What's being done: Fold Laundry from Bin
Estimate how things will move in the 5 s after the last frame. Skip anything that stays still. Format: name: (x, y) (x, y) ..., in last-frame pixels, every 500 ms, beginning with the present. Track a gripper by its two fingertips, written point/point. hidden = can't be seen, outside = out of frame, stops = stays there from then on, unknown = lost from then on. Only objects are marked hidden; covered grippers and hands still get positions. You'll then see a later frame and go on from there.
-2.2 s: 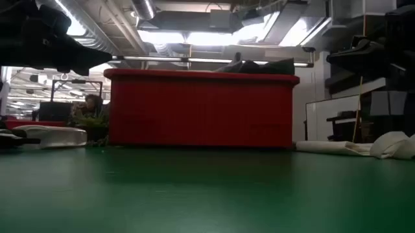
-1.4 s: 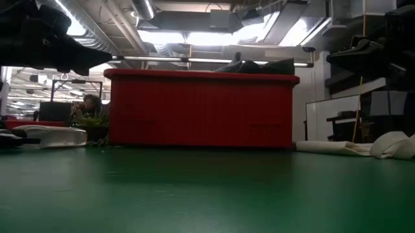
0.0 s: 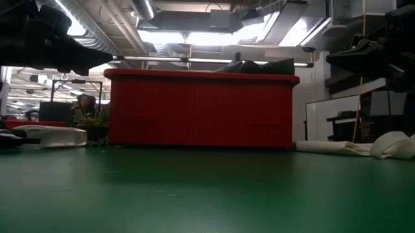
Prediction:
light blue jeans: (217, 87) (217, 87) (217, 87) (217, 87) (217, 87) (217, 87) (217, 87) (217, 87) (218, 83) (218, 79) (219, 72)
left gripper: (113, 58)/(112, 55) (114, 58)/(112, 55) (116, 51)/(113, 43) (114, 33)/(112, 20) (135, 32)/(137, 20) (161, 36)/(169, 27) (184, 72)/(192, 67) (189, 88)/(199, 83) (196, 76)/(203, 71) (205, 58)/(207, 53) (213, 35)/(211, 31)
right gripper: (326, 60)/(327, 56) (326, 60)/(327, 56) (326, 60)/(327, 56) (326, 60)/(327, 56) (326, 60)/(327, 56) (326, 60)/(327, 56) (326, 60)/(327, 56) (326, 60)/(327, 56) (325, 57)/(326, 53) (324, 53)/(325, 50) (326, 38)/(327, 34)

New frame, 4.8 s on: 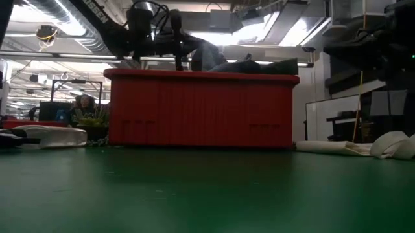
light blue jeans: (219, 76) (220, 66) (220, 61) (220, 61) (220, 61) (220, 61) (221, 60) (224, 56) (230, 49) (232, 45) (232, 45)
left gripper: (210, 47)/(209, 43) (219, 21)/(217, 18) (226, 10)/(225, 7) (227, 11)/(226, 8) (227, 11)/(226, 8) (227, 11)/(226, 8) (226, 11)/(225, 6) (221, 8)/(215, 3) (207, 2)/(195, 0) (198, 4)/(186, 3) (198, 5)/(184, 11)
right gripper: (323, 50)/(324, 47) (329, 25)/(331, 21) (329, 9)/(331, 7) (290, 7)/(294, 3) (234, 19)/(240, 9) (223, 25)/(228, 14) (221, 27)/(225, 19) (221, 16)/(223, 13) (219, 3)/(222, 0) outside outside

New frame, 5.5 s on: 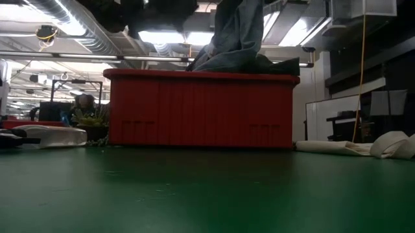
light blue jeans: (232, 45) (232, 45) (232, 45) (232, 45) (232, 45) (230, 43) (217, 38) (198, 32) (177, 29) (154, 27) (151, 26)
left gripper: (198, 6)/(183, 19) (194, 60)/(186, 57) (193, 78)/(184, 79) (192, 79)/(185, 80) (190, 80)/(186, 81) (189, 72)/(186, 73) (187, 30)/(185, 28) outside outside outside outside

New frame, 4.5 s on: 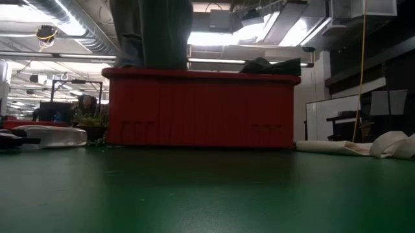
light blue jeans: (154, 27) (151, 26) (158, 27) (175, 31) (209, 48) (243, 65) (243, 71) (235, 76) (230, 91) (226, 110) (226, 110)
left gripper: outside outside outside outside outside (180, 49)/(177, 47) (181, 36)/(177, 34) (182, 19)/(178, 16) (175, 15)/(166, 9) (166, 14)/(150, 5) (159, 17)/(143, 8)
right gripper: outside outside outside outside outside (344, 36)/(338, 32) (331, 37)/(326, 34) (314, 40)/(309, 36) (316, 47)/(307, 48) (322, 56)/(307, 63) (302, 46)/(291, 46)

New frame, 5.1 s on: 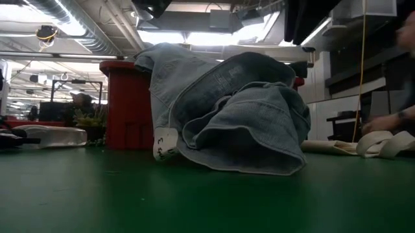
light blue jeans: (226, 110) (226, 110) (224, 110) (211, 106) (219, 101) (232, 99) (253, 107) (268, 112) stops
left gripper: (158, 18)/(141, 9) (140, 28)/(126, 23) (108, 83)/(98, 78) (129, 102)/(141, 90) (156, 95)/(160, 87) (157, 95)/(161, 90) (155, 96)/(159, 90) stops
right gripper: (298, 45)/(288, 42) (287, 61)/(278, 56) (275, 72)/(269, 68) (271, 60)/(267, 57) (276, 43)/(272, 40) (301, 36)/(298, 34) (347, 72)/(343, 69) (390, 102)/(386, 98) (406, 116)/(402, 113) (402, 123)/(390, 112) (406, 111)/(391, 98)

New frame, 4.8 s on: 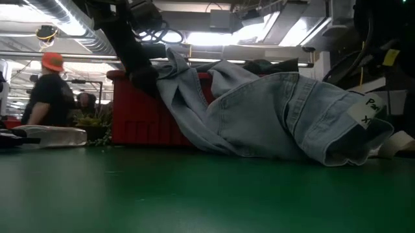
light blue jeans: (270, 114) (270, 114) (270, 114) (270, 114) (265, 114) (258, 113) (255, 113) (254, 111) (277, 101) (291, 98) (296, 99)
left gripper: (155, 98)/(159, 93) (155, 98)/(159, 93) (155, 98)/(159, 93) (155, 98)/(159, 93) (155, 98)/(159, 93) (155, 98)/(159, 93) (155, 98)/(159, 93) (155, 98)/(159, 93) (151, 97)/(157, 92) (147, 93)/(155, 87) (143, 86)/(153, 79)
right gripper: (402, 123)/(386, 110) (412, 94)/(397, 81) (399, 110)/(383, 78) (357, 163)/(331, 152) (318, 155)/(299, 148) (290, 144)/(281, 141) (283, 135)/(277, 132) (276, 121)/(272, 117) (338, 76)/(334, 72) outside outside

